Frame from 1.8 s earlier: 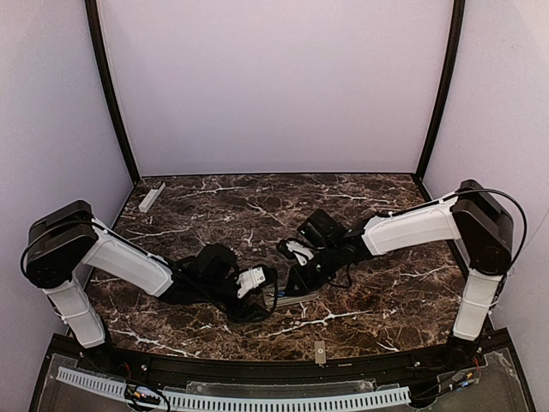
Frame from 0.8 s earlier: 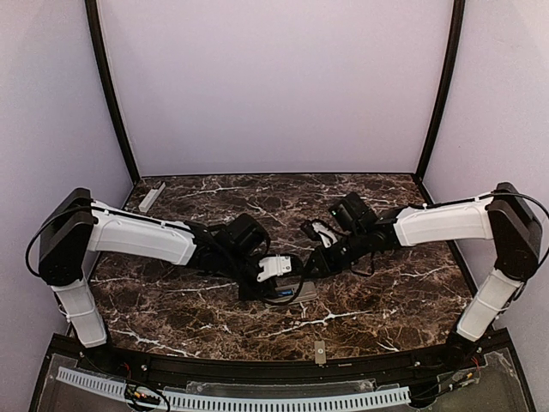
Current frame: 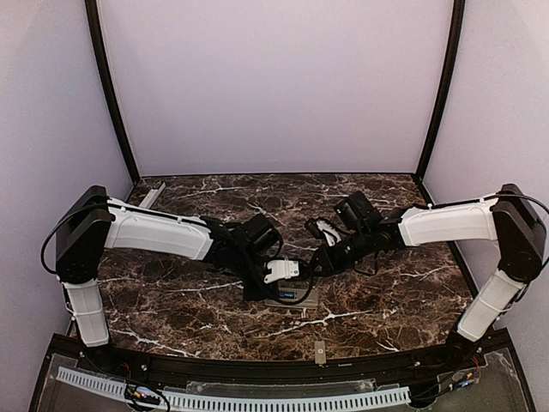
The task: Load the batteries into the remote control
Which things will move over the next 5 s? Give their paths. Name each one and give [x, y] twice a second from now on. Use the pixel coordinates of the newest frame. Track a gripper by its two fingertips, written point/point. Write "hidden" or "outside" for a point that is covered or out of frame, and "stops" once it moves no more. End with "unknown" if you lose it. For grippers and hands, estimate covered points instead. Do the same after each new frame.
dark blue battery: [282, 291] [287, 270] [289, 264] [291, 269] [289, 283] [287, 291] [287, 293] [286, 293] [288, 292] [291, 290] [291, 288]
left gripper: [278, 296]/[280, 290] [283, 275]/[284, 269] [286, 267]/[286, 262] [278, 281]/[276, 261] [266, 295]/[264, 266] [266, 297]/[263, 269] [266, 309]/[265, 282] [268, 320]/[269, 295] [278, 310]/[278, 290] [282, 306]/[283, 286] [291, 305]/[287, 285]
right gripper: [309, 272]/[312, 276] [298, 261]/[301, 266] [290, 259]/[293, 265] [291, 266]/[294, 270] [289, 280]/[292, 283] [289, 291]/[292, 295] [287, 294]/[291, 298] [287, 294]/[290, 297] [297, 286]/[301, 289] [318, 281]/[321, 284] [320, 280]/[324, 284]

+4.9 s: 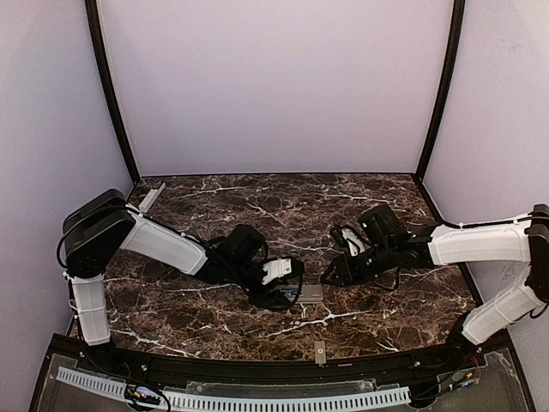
left gripper: [290, 306]/[287, 285] [296, 304]/[288, 285] [298, 305]/[289, 285] [298, 305]/[289, 285] [298, 305]/[289, 285] [299, 306]/[289, 285] [295, 304]/[287, 286] [289, 296]/[285, 287] [286, 293]/[284, 287] stops
right gripper: [321, 280]/[324, 283] [316, 282]/[319, 286] [305, 278]/[308, 283] [301, 282]/[305, 286] [298, 285]/[302, 288] [297, 285]/[300, 289] [303, 276]/[307, 280] [316, 265]/[319, 269] [322, 264]/[325, 268] stops

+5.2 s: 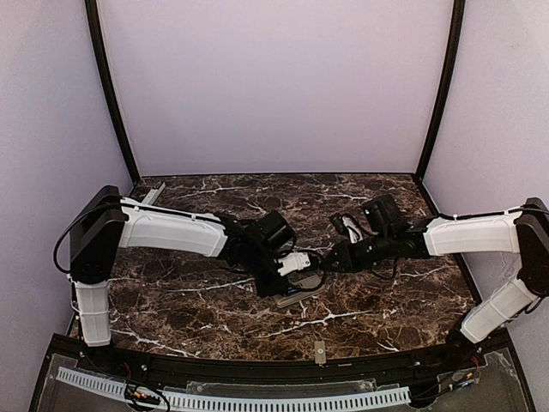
dark blue battery: [290, 287] [299, 272] [301, 271] [301, 272] [298, 278] [291, 289] stops
left gripper: [287, 291]/[286, 286] [297, 277]/[295, 272] [298, 276]/[296, 270] [295, 280]/[290, 267] [278, 288]/[269, 262] [280, 297]/[271, 270] [280, 299]/[271, 274] [280, 302]/[272, 278] [282, 306]/[274, 287] [284, 311]/[275, 293] [286, 310]/[276, 293]
right gripper: [320, 266]/[323, 270] [305, 264]/[309, 270] [301, 267]/[305, 272] [302, 269]/[304, 273] [300, 274]/[302, 277] [296, 285]/[299, 287] [294, 287]/[298, 290] [297, 281]/[300, 283] [298, 287]/[301, 289] stops

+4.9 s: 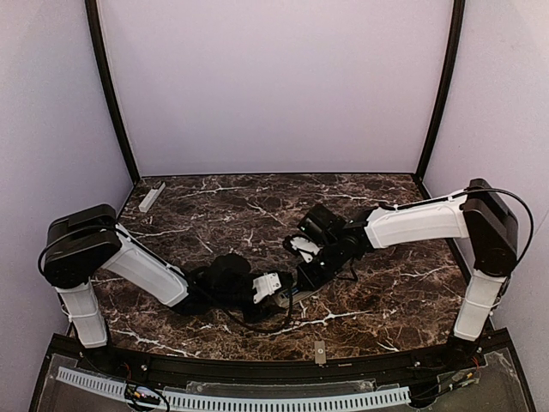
left gripper: [286, 310]/[276, 293] [286, 310]/[276, 293] [286, 310]/[276, 293] [285, 310]/[276, 293] [284, 308]/[275, 291] [281, 307]/[272, 286] [275, 307]/[268, 284] [270, 306]/[264, 281] [299, 335]/[300, 320] [323, 358]/[314, 354] [324, 358]/[316, 356]
right gripper: [297, 288]/[300, 290] [296, 287]/[300, 290] [295, 287]/[299, 290] [294, 287]/[299, 291] [294, 288]/[298, 292] [291, 286]/[295, 289] [288, 292]/[292, 295] [283, 297]/[287, 299] [306, 257]/[310, 260] [335, 268]/[338, 271] [342, 273]/[346, 276]

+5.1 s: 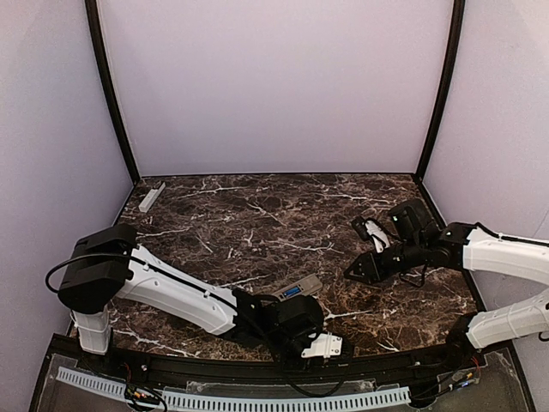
grey battery cover: [320, 352] [314, 334] [299, 309] [296, 308] [293, 307] [292, 307] [291, 306] [293, 306] [296, 307] [297, 307] hidden
left gripper: [324, 358]/[317, 355] [315, 338]/[311, 333] [299, 312]/[298, 307] [294, 310]/[294, 305] [289, 308]/[291, 303] [278, 309]/[283, 296] [267, 312]/[271, 289] [274, 315]/[277, 292] [287, 318]/[289, 300] [290, 317]/[292, 305] [281, 316]/[283, 307]
right gripper: [344, 274]/[347, 277] [341, 270]/[343, 278] [330, 271]/[331, 285] [313, 287]/[315, 299] [296, 304]/[298, 314] [294, 306]/[296, 312] [291, 304]/[294, 309] [291, 306]/[294, 310] [291, 309]/[296, 313] [291, 308]/[298, 315] [302, 279]/[308, 284]

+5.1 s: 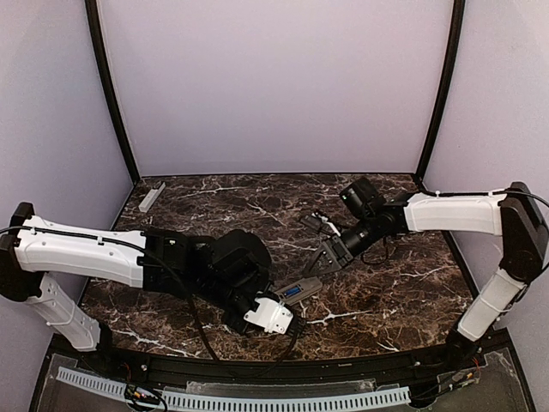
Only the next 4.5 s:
left gripper: [279, 316]/[280, 307] [283, 307]/[284, 299] [286, 304]/[286, 297] [289, 305]/[289, 297] [292, 305]/[290, 298] [293, 304]/[291, 297] [293, 301]/[291, 295] [292, 298]/[290, 293] [292, 294]/[289, 290] [279, 293]/[277, 289]
right gripper: [305, 271]/[311, 276] [317, 265]/[321, 268] [317, 268]/[321, 271] [314, 276]/[318, 279] [313, 278]/[318, 281] [313, 277]/[317, 281] stops

